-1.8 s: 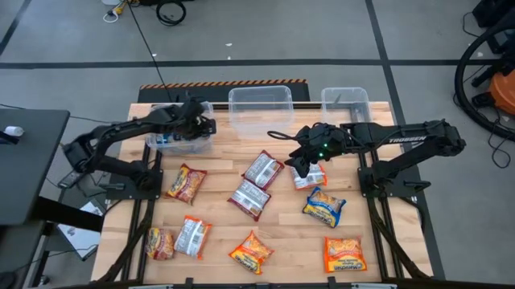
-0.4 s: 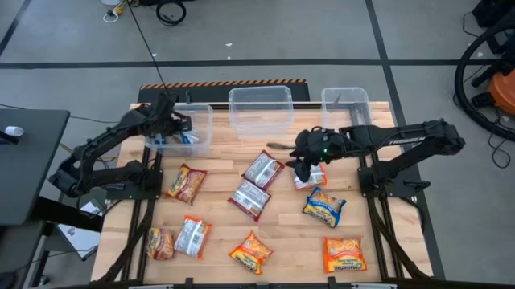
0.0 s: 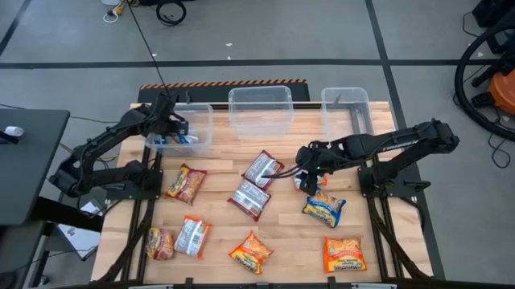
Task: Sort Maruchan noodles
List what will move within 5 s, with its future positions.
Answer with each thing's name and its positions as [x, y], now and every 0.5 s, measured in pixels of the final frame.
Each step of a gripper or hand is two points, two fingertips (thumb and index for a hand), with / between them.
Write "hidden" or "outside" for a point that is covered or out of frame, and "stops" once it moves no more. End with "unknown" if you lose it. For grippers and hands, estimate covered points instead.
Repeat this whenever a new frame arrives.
blue noodle packet: [183, 132] [184, 132] [190, 132] [196, 132] [197, 132] [197, 132] [203, 131] stops
robot's left gripper: [171, 129]/[177, 130] [167, 128]/[173, 129] [187, 129]/[192, 130] [198, 134]/[207, 132] [203, 138]/[204, 138] [196, 129]/[196, 129] [205, 133]/[205, 133] [205, 121]/[209, 121] [218, 108]/[220, 112] [236, 148]/[236, 155] [253, 165]/[256, 171]
robot's right gripper: [296, 177]/[300, 167] [296, 179]/[298, 169] [304, 181]/[306, 170] [303, 179]/[306, 170] [303, 180]/[307, 170] [303, 181]/[307, 171] [303, 180]/[306, 170] [310, 195]/[310, 182] [309, 205]/[305, 194] [316, 204]/[314, 196] [308, 196]/[308, 195]

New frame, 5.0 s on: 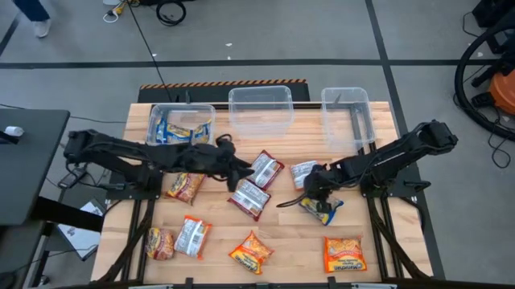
blue noodle packet: [321, 206] [303, 189] [289, 179] [284, 178] [268, 162] [228, 129] [189, 128] stops
robot's left gripper: [252, 165]/[255, 171] [273, 170]/[277, 175] [283, 168]/[287, 178] [287, 173]/[290, 180] [280, 171]/[281, 173] [226, 126]/[228, 128] [180, 119]/[182, 120] [184, 132]/[187, 132] [184, 131]/[189, 132] [186, 117]/[196, 120] [236, 169]/[237, 180]
robot's right gripper: [309, 196]/[309, 196] [291, 183]/[291, 182] [288, 172]/[288, 172] [284, 172]/[285, 172] [282, 167]/[284, 157] [291, 147]/[296, 132] [287, 156]/[292, 141] [287, 162]/[293, 148] [287, 166]/[292, 153] [289, 174]/[290, 159] [284, 190]/[284, 176]

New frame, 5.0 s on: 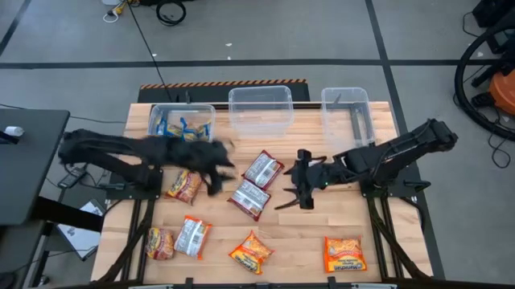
dark red noodle packet: [249, 199] [249, 199] [255, 191] [260, 183] [262, 173] [255, 157] [247, 140] [248, 142] [253, 123] [259, 110] [267, 106]
robot's left gripper: [236, 169]/[237, 180] [263, 196]/[261, 207] [261, 201]/[258, 211] [260, 202]/[260, 203] [271, 159]/[271, 159] [258, 127]/[258, 127] [256, 131]/[256, 131] [261, 135]/[261, 135] [256, 113]/[256, 121] [219, 73]/[225, 84] [215, 82]/[220, 91]
robot's right gripper: [284, 190]/[284, 176] [303, 202]/[303, 187] [316, 215]/[316, 200] [315, 212]/[315, 197] [303, 183]/[303, 167] [275, 141]/[274, 127] [263, 140]/[260, 127] [256, 146]/[254, 136] [258, 142]/[258, 134] [261, 111]/[266, 108] [266, 110]/[272, 109]

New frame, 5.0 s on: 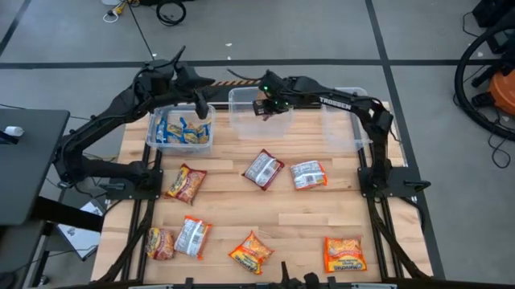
dark red noodle packet: [267, 106] [276, 111] [284, 115] [286, 115] [286, 115] [284, 115] [272, 122] stops
robot's left gripper: [215, 82]/[220, 91] [216, 89]/[221, 97] [216, 92]/[221, 100] [217, 92]/[222, 100] [216, 92]/[221, 100] [217, 91]/[222, 99] [218, 88]/[223, 97] [223, 99]/[226, 108] [223, 127]/[224, 136] [218, 149]/[218, 159] [213, 139]/[215, 149]
robot's right gripper: [266, 110]/[272, 109] [277, 111]/[283, 111] [280, 116]/[286, 116] [281, 118]/[288, 118] [281, 114]/[289, 115] [286, 108]/[294, 106] [264, 110]/[271, 108] [264, 109]/[271, 106] [265, 157]/[264, 148] [261, 123]/[263, 114] [252, 114]/[259, 111]

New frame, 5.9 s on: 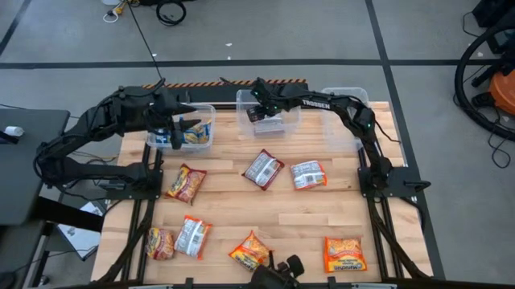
dark red noodle packet: [269, 123] [269, 123] [271, 125] [271, 125] [271, 125] [270, 125] [269, 124] [265, 120] [266, 107] [267, 113] [267, 120]
robot's left gripper: [197, 110]/[201, 120] [200, 110]/[203, 121] [200, 109]/[203, 120] [191, 109]/[194, 120] [181, 108]/[183, 119] [181, 110]/[183, 119] [181, 111]/[183, 121] [181, 111]/[183, 121] [192, 111]/[194, 121] [240, 122]/[237, 133] [258, 119]/[253, 129]
robot's right gripper: [258, 115]/[266, 112] [261, 124]/[268, 120] [267, 124]/[273, 121] [264, 119]/[265, 118] [255, 120]/[260, 117] [262, 128]/[268, 125] [264, 129]/[267, 126] [263, 121]/[264, 121] [266, 100]/[266, 100] [267, 106]/[267, 106] [265, 113]/[265, 113]

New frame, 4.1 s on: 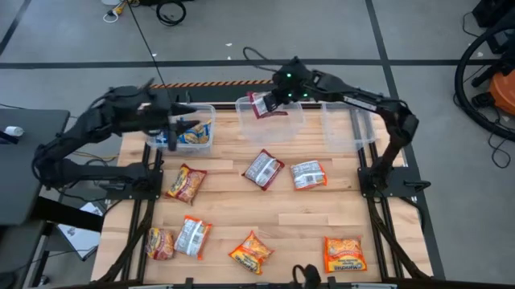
dark red noodle packet: [266, 104] [267, 115] [268, 121] [267, 121] [262, 115] [259, 115] [254, 118] hidden hidden hidden hidden
hand on the left: outside outside outside outside [212, 287]/[204, 274] [233, 279]/[227, 268] [252, 275]/[246, 265] [251, 275]/[245, 264] [248, 274]/[242, 263] [246, 276]/[241, 265] [245, 278]/[237, 269]
robot's left gripper: [198, 110]/[201, 122] [248, 120]/[245, 131] [260, 117]/[254, 128] [260, 112]/[256, 120] [259, 113]/[257, 117] [256, 102]/[252, 106] [251, 110]/[247, 113] [252, 116]/[246, 119] [247, 120]/[242, 123] [250, 117]/[245, 121] [248, 121]/[243, 125]
robot's right gripper: [266, 99]/[266, 99] [267, 108]/[267, 108] [265, 114]/[265, 114] [262, 114]/[262, 114] [268, 100]/[272, 100] [280, 103]/[285, 101] [280, 109]/[286, 107] [282, 112]/[288, 110] [283, 115]/[288, 112] [283, 116]/[288, 112] [291, 115]/[298, 109]

